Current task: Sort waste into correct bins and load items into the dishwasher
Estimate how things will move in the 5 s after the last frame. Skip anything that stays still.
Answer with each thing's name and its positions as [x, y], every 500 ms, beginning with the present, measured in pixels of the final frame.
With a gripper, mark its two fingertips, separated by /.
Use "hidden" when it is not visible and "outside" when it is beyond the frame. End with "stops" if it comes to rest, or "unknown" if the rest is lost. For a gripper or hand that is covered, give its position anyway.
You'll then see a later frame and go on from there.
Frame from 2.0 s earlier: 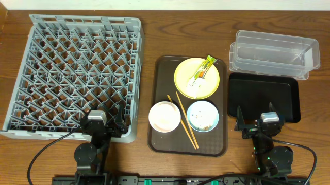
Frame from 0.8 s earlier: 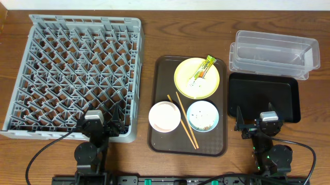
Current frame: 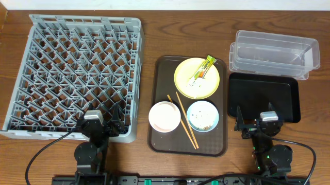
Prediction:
green-yellow snack wrapper: [202, 70] [202, 70] [202, 70] [202, 70] hidden [204, 70] [228, 54] [267, 30] [264, 42] [261, 53] [261, 53]
crumpled white tissue: [196, 86] [196, 86] [196, 86] [196, 86] [196, 86] [197, 86] hidden [245, 53] hidden hidden [264, 61]
robot's left gripper: [94, 105]/[119, 104] [96, 113]/[119, 112] [92, 116]/[117, 113] stops
robot's right gripper: [239, 107]/[267, 104] [243, 105]/[273, 103] [238, 90]/[266, 88] [206, 73]/[228, 69] [191, 76]/[209, 77] [192, 79]/[202, 81] [205, 66]/[205, 66] [279, 39]/[279, 39] [279, 45]/[286, 52] [255, 61]/[271, 66] [206, 106]/[218, 103]

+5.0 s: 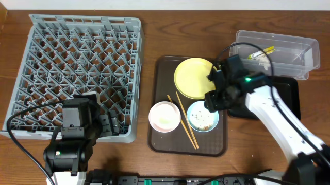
light blue bowl: [203, 116] [205, 114] [214, 99] [242, 89] hidden hidden [287, 89] [288, 90] [287, 90] [282, 89] [255, 82]
rice and food scraps: [203, 118] [204, 116] [215, 101] [245, 92] [260, 102] [260, 104] stops
robot's right gripper: [206, 106]/[218, 103] [215, 114]/[216, 114] [230, 95]/[230, 95] [261, 89]/[261, 89] [296, 86]/[296, 86] [299, 92]/[299, 92] [299, 85]/[299, 85] [298, 82]/[298, 82] [296, 82]/[296, 82] [295, 82]/[295, 82] [277, 84]/[277, 84]

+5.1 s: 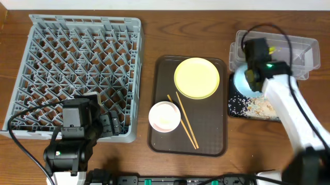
light blue bowl: [250, 81] [208, 67] [191, 76] [189, 79] stops
white cup: [165, 116] [165, 116] [165, 116] [165, 116] [168, 111] [181, 84] [172, 79] [169, 81] [169, 82] [169, 82] [162, 80]
robot's left gripper: [94, 117]/[119, 114] [94, 117]/[119, 114] [94, 117]/[119, 114] [94, 117]/[119, 114] [94, 117]/[119, 114] [113, 104]/[135, 105] [148, 82]/[158, 88] [169, 80]/[173, 94] [171, 80]/[173, 91] [171, 80]/[173, 91] [166, 79]/[172, 87]
robot's right gripper: [267, 74]/[267, 74] [211, 59]/[211, 59] [199, 79]/[206, 78] [184, 85]/[196, 82] [173, 113]/[174, 113] [191, 83]/[191, 83] [181, 76]/[181, 76] [175, 78]/[175, 78] [175, 79]/[175, 79] [174, 79]/[175, 78] [181, 79]/[185, 78]

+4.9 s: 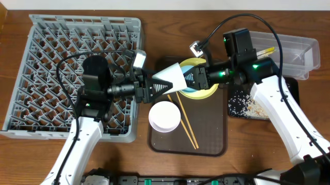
white cup: [170, 79] [131, 85] [105, 95] [89, 106] [90, 105] [91, 105] [91, 105] [91, 105] hidden [91, 105] [91, 105]
pale pink bowl: [164, 117] [164, 117] [164, 117] [164, 117] [164, 117] [164, 117] [164, 117] [163, 114] [144, 82] [122, 68] [116, 67]
robot's left gripper: [168, 77]/[173, 87] [134, 89]/[147, 90] [78, 106]/[96, 99] [78, 110]/[96, 104] [76, 103]/[98, 94] [135, 97]/[158, 100] [172, 116]/[186, 124] [177, 122]/[178, 122] [158, 83]/[159, 83] [120, 62]/[120, 62] [112, 62]/[112, 62]
robot's right gripper: [177, 81]/[180, 80] [212, 85]/[220, 84] [230, 92]/[247, 90] [231, 93]/[248, 91] [229, 95]/[250, 92] [236, 90]/[264, 92] [236, 90]/[264, 93] stops

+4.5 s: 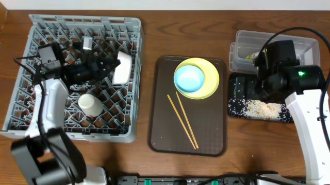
light blue bowl: [189, 79] [189, 79] [189, 79] [189, 79] [189, 79] [189, 79] [189, 79] [182, 80] [180, 66] [130, 43] [119, 50]
pale pink bowl: [122, 68] [116, 67] [109, 66] [102, 67] [94, 69] [90, 70] stops
yellow plate: [197, 78] [197, 78] [197, 78] [197, 78] [197, 78] [197, 78] [197, 78] [190, 79] stops
robot's left gripper: [120, 62]/[120, 62] [112, 62]/[112, 62] [104, 61]/[104, 60] [84, 62]/[87, 59] [71, 72]/[81, 60] [128, 67]/[152, 66] [188, 68]/[209, 78] [194, 87]/[197, 88] [198, 73]/[199, 73] [144, 39]/[145, 39] [124, 43]/[124, 43]
robot's right gripper: [236, 91]/[264, 95] [236, 92]/[264, 95] [236, 92]/[264, 96] [236, 93]/[264, 96] [238, 95]/[266, 98] [259, 95]/[288, 105] [265, 97]/[294, 108] stops

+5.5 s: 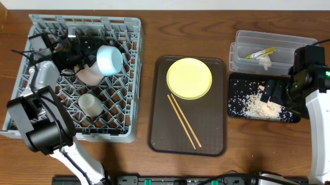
wooden chopstick: [181, 122] [181, 122] [181, 122] [181, 122] [181, 122] [177, 124] [171, 125] [162, 115] [137, 89] [127, 88] hidden
robot's left gripper: [102, 50]/[104, 42] [92, 38]/[98, 30] [144, 89]/[167, 87] [160, 112]/[183, 108] [162, 123]/[184, 119] [165, 126]/[178, 124] [171, 125]/[173, 124] [166, 118]/[168, 118] [135, 88]/[137, 89] [128, 85]/[130, 86] [150, 93]/[167, 92]

